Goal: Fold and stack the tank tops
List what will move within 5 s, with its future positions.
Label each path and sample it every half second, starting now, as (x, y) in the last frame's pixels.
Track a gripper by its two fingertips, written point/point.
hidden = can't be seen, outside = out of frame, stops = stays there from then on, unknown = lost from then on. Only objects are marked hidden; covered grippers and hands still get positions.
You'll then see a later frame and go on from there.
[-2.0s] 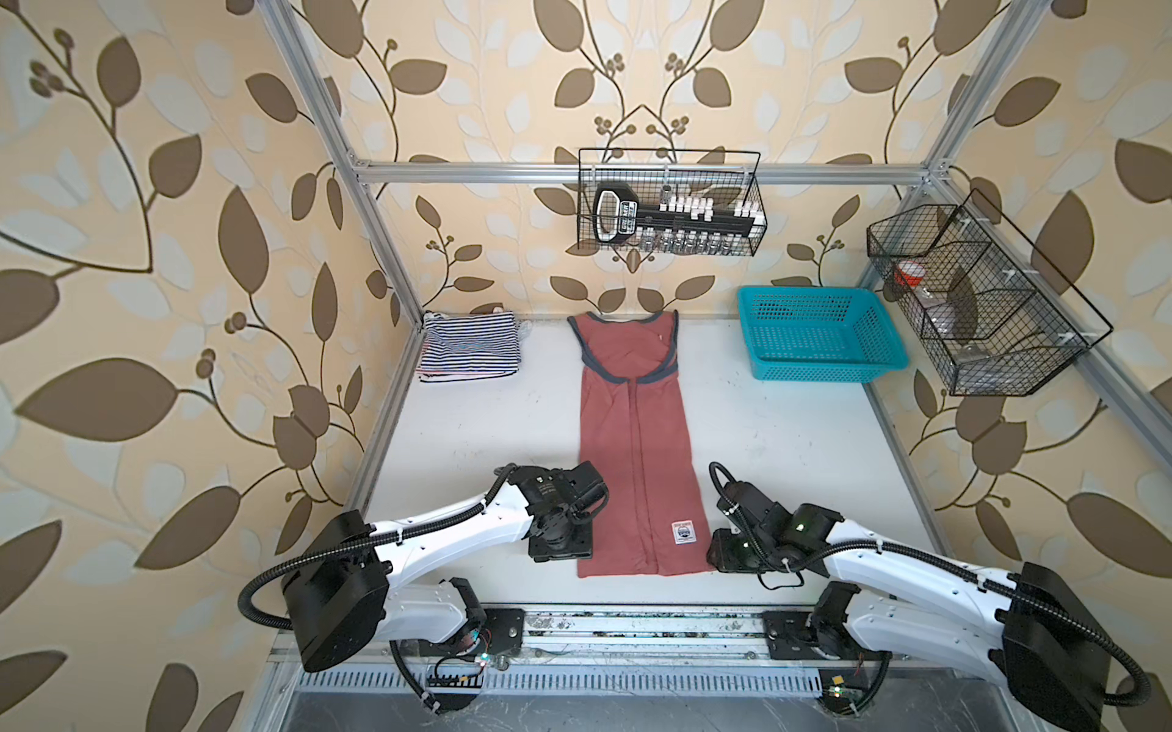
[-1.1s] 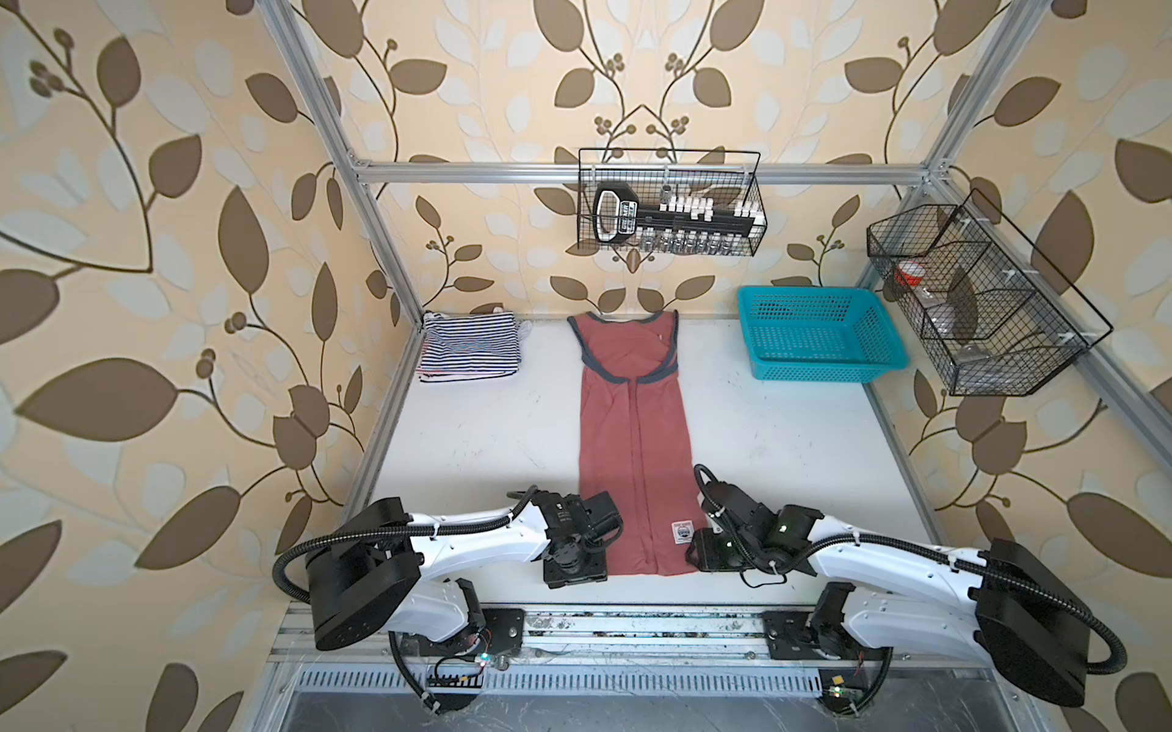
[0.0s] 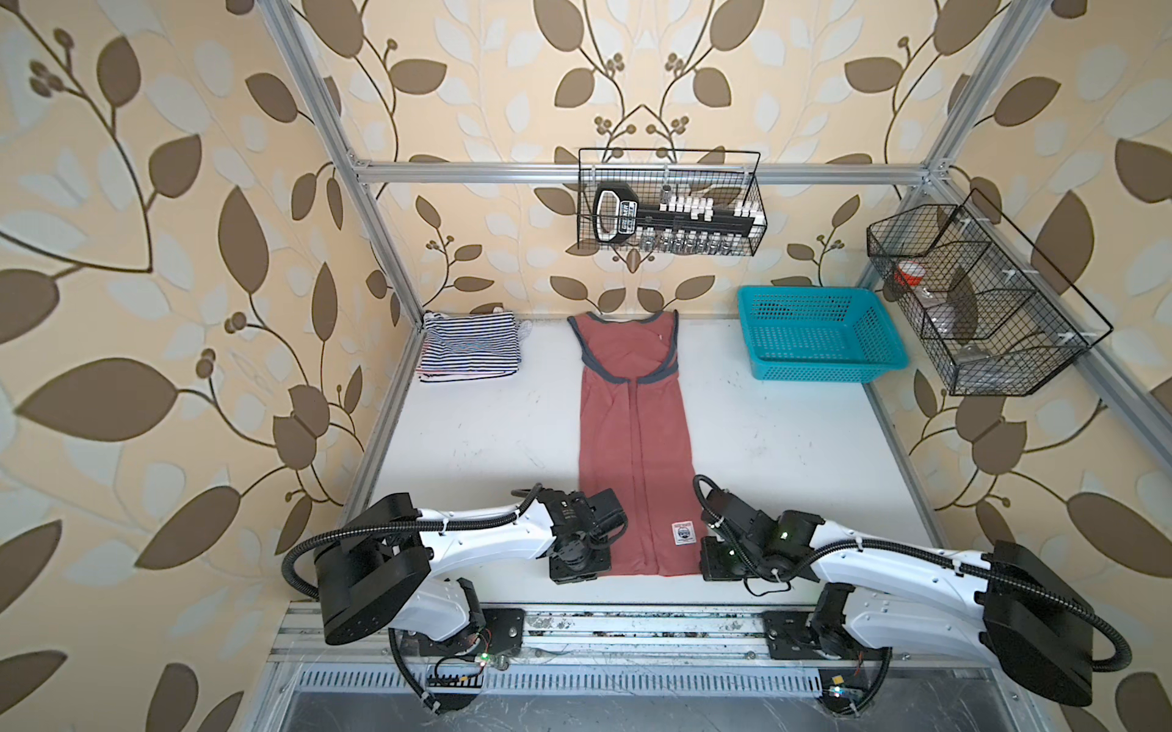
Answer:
red tank top with logo: (635, 450) (641, 465) (641, 430) (639, 414) (639, 406) stops
robot's left gripper: (591, 573)/(591, 573) (591, 591)/(592, 590) (585, 516)/(586, 516) (589, 445)/(590, 444) (596, 411)/(596, 411) (596, 393)/(597, 393) (589, 395)/(599, 392) (583, 378)/(598, 370) (553, 404)/(572, 396) (563, 469)/(585, 465) (574, 464)/(595, 458)
robot's right gripper: (703, 569)/(703, 569) (707, 592)/(707, 592) (706, 525)/(706, 525) (697, 452)/(698, 452) (689, 415)/(690, 415) (684, 397)/(684, 397) (679, 397)/(686, 399) (678, 379)/(688, 384) (696, 405)/(710, 410) (696, 469)/(713, 472) (688, 464)/(705, 467)

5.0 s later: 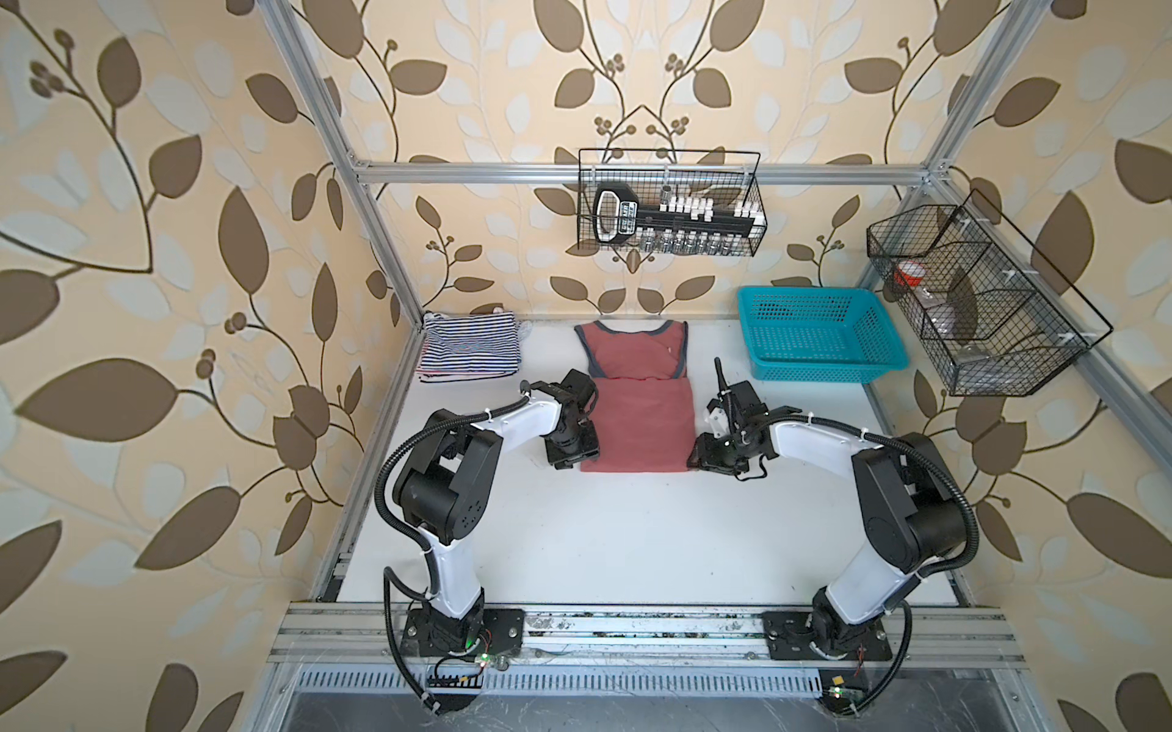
red tank top with logo: (637, 397) (637, 397) (643, 437) (643, 448) (644, 448) (645, 434) (642, 423) (641, 415) (641, 406) (643, 399) (646, 392)
robot's left gripper: (574, 464)/(595, 458) (586, 466)/(591, 465) (583, 506)/(584, 506) (575, 559)/(576, 559) (583, 493)/(584, 493) (586, 431)/(587, 431) (589, 399)/(589, 398) (590, 390)/(591, 389) (593, 378)/(594, 378) (599, 371)/(599, 371) (606, 356)/(609, 354)
robot's right gripper: (688, 464)/(705, 467) (688, 467)/(689, 467) (690, 513)/(690, 513) (697, 567)/(697, 567) (707, 497)/(708, 497) (705, 434)/(705, 434) (700, 403)/(700, 403) (694, 385)/(694, 385) (693, 383)/(693, 383) (692, 377)/(692, 377) (697, 369)/(697, 369)

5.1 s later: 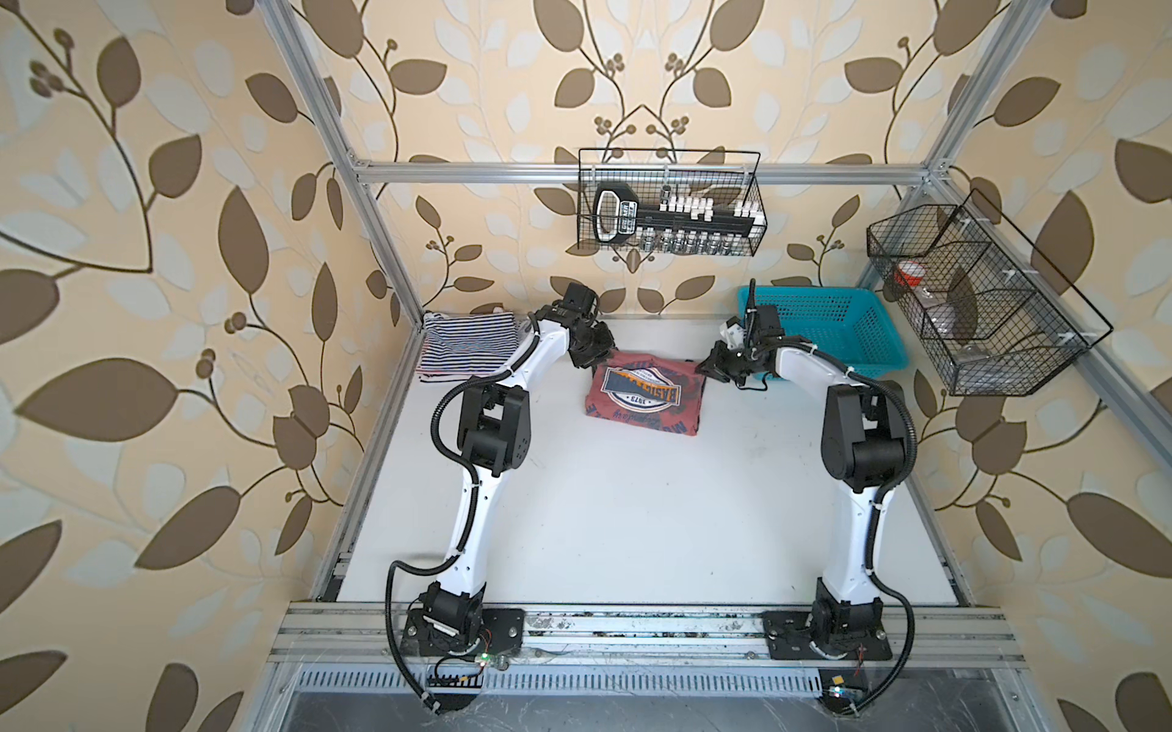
red tank top with logo: (646, 392) (647, 390) (648, 388) (647, 412) (647, 432) (648, 441) (648, 441) (651, 439) (659, 436) (665, 439) (606, 390)
robot's left gripper: (607, 356)/(611, 353) (591, 358)/(607, 345) (601, 351)/(616, 340) (617, 416)/(634, 407) (608, 449)/(635, 439) (565, 433)/(605, 424) (583, 441)/(619, 433) (605, 425)/(634, 417) (628, 431)/(645, 428) (632, 426)/(634, 425) (571, 368)/(574, 367)
robot's right gripper: (698, 369)/(698, 369) (693, 368)/(704, 376) (684, 361)/(694, 367) (659, 420)/(669, 424) (664, 456)/(677, 459) (683, 435)/(700, 439) (702, 452)/(721, 460) (689, 442)/(704, 450) (679, 433)/(692, 441) (693, 444)/(709, 453) (717, 444)/(738, 453)

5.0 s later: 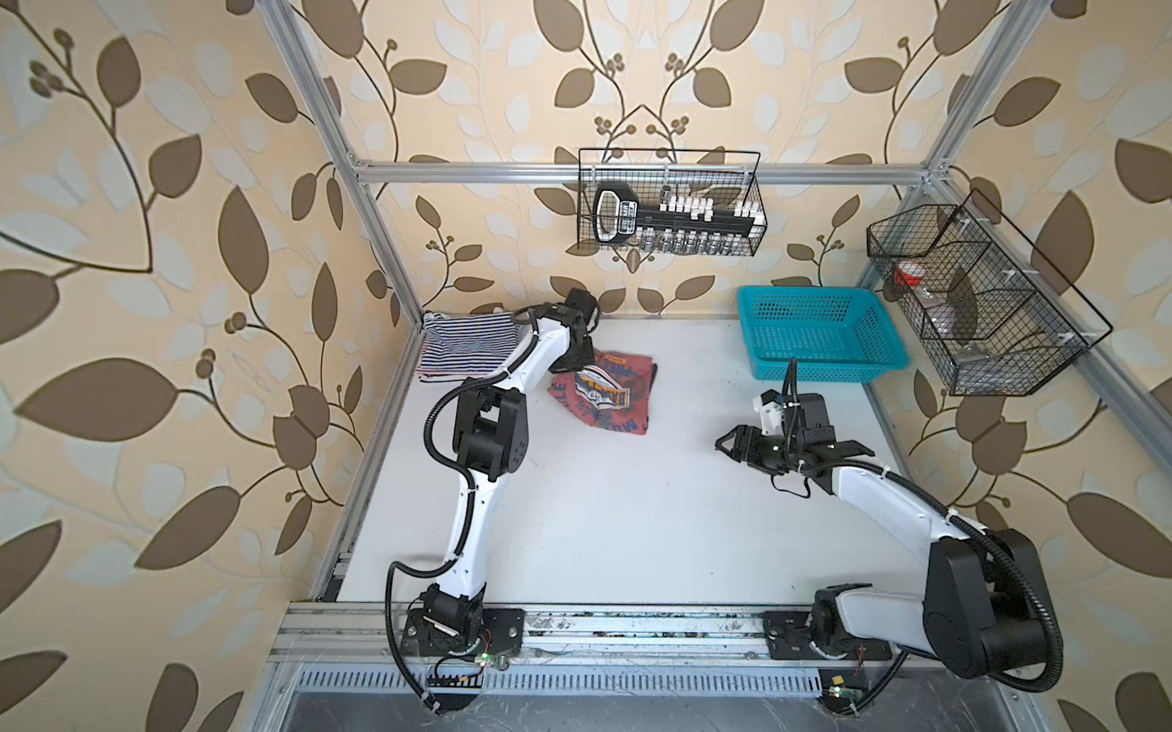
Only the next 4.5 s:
red tank top with logo: (606, 390) (562, 363) (530, 345) (499, 341) (481, 346) (475, 350) stops
robot's left gripper: (571, 368)/(574, 367) (534, 334)/(537, 334) (498, 307)/(501, 307) (471, 313)/(474, 313) (445, 329)/(447, 328) (414, 342)/(444, 329) (391, 338)/(428, 317) (410, 324)/(457, 309) (442, 436)/(486, 420) (450, 439)/(492, 426)
robot's right gripper: (717, 444)/(738, 453) (715, 448)/(735, 456) (706, 456)/(727, 464) (701, 458)/(723, 465) (691, 462)/(713, 467) (694, 464)/(717, 469) (706, 442)/(737, 450) (749, 412)/(788, 416) (751, 437)/(791, 434) (758, 430)/(800, 428)

